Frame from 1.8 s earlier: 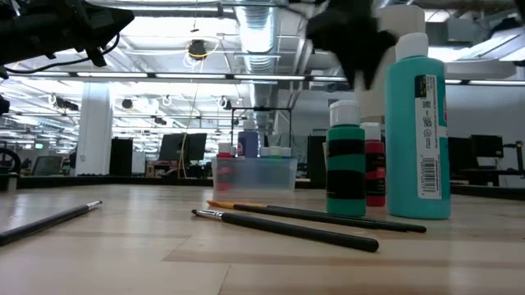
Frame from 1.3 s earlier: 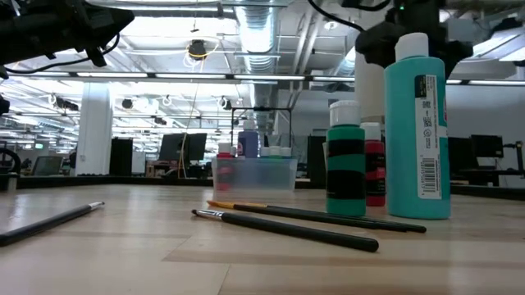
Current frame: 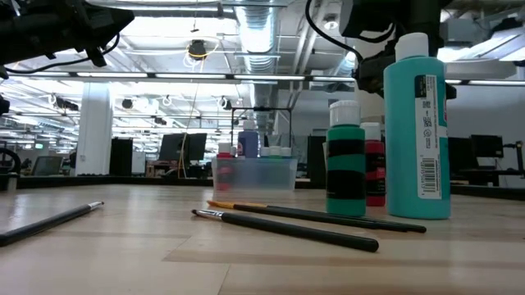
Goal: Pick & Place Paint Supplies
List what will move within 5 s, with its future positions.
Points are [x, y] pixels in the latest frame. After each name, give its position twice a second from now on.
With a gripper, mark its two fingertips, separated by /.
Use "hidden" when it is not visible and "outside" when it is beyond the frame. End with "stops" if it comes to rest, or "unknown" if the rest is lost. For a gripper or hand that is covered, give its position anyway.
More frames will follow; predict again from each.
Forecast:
small teal paint bottle with black stripes: hidden hidden [315, 185] [305, 184] [306, 184] [312, 184] [315, 184] [318, 184] [315, 184] stops
robot's right gripper: [403, 143]/[410, 144] [368, 109]/[368, 110] [332, 108]/[334, 109] [298, 151]/[301, 150] [285, 153]/[304, 149] [292, 176]/[314, 174] [299, 178]/[321, 176] [300, 177]/[321, 175] [296, 194]/[318, 191] [288, 163]/[310, 162] [288, 173]/[310, 172]

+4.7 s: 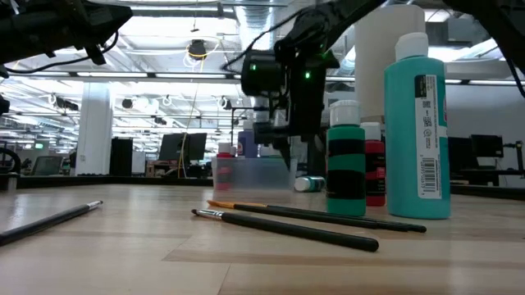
robot's right gripper: [289, 168]/[311, 167] [291, 173]/[312, 173] [296, 173]/[317, 172] [296, 176]/[317, 177] [295, 183]/[315, 183] [300, 193]/[315, 193] [314, 184]/[314, 184] [300, 157]/[301, 157] [302, 161]/[302, 161] [307, 175]/[307, 175] [313, 179]/[313, 179]

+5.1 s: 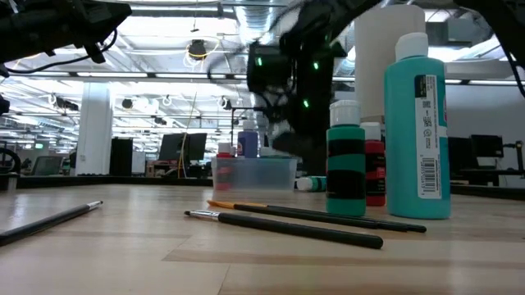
small teal paint bottle with black stripes: [317, 184] [324, 184] [330, 184] [336, 184] [335, 184] [333, 184] [331, 184] [329, 184] [324, 168] [310, 118] [312, 98]
black paintbrush with silver ferrule: [285, 229] [285, 228] [285, 228] [285, 228] [285, 228] [285, 228] [284, 228] [284, 228] [282, 226] [274, 224] [266, 223]
robot's right gripper: [308, 167]/[308, 167] [306, 153]/[306, 153] [308, 169]/[308, 169] [310, 179]/[310, 179] [328, 125]/[328, 125] [332, 151]/[355, 153] [315, 173]/[344, 175] [317, 194]/[338, 194] [316, 180]/[325, 182] [314, 93]/[323, 100] [322, 75]/[334, 83]

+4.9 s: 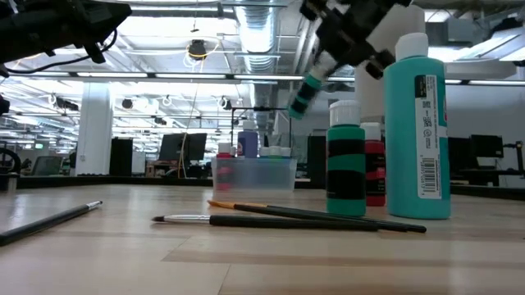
small teal paint bottle with black stripes: [309, 91] [321, 126] [332, 153] [335, 163] [329, 166] [323, 166] [322, 166] [321, 166] [319, 166] [319, 166] [311, 157]
robot's right gripper: [312, 69]/[322, 77] [334, 107]/[349, 113] [340, 119]/[355, 124] [342, 137]/[359, 141] [319, 132]/[340, 139] [309, 121]/[332, 129] [302, 122]/[326, 128] [305, 140]/[330, 144] [301, 138]/[325, 143] [310, 139]/[323, 141] [306, 136]/[317, 138]

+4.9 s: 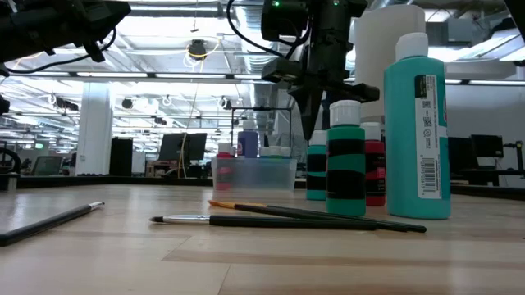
small teal paint bottle with black stripes: [318, 166] [287, 129] [281, 120] [282, 138] [284, 149] [283, 164] stops
robot's right gripper: [309, 139]/[321, 141] [280, 98]/[290, 102] [283, 98]/[292, 102] [280, 123]/[290, 126] [280, 132]/[290, 134] [280, 147]/[290, 149] [279, 148]/[291, 150] [271, 131]/[288, 135] [279, 61]/[296, 70] [302, 85]/[324, 90] [376, 83]/[400, 85]

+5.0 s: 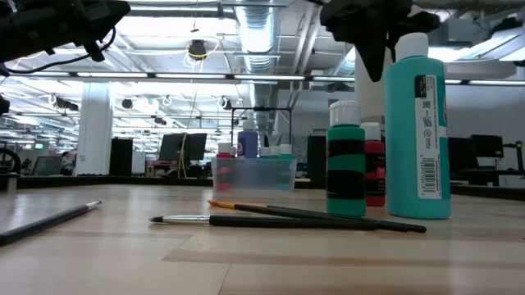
small red paint bottle with black stripes: [372, 165] [372, 165] [372, 165] [372, 165] [371, 165] [357, 158] [295, 122] [267, 124] [267, 141] [272, 154] [274, 162]
robot's right gripper: [375, 83]/[399, 84] [358, 116]/[382, 118] [352, 124]/[376, 127] [353, 139]/[375, 141] [360, 139]/[372, 140] [347, 135]/[358, 136] [289, 92]/[298, 96] [262, 109]/[270, 113] [267, 122]/[275, 124] [270, 140]/[279, 141] [271, 143]/[281, 144]

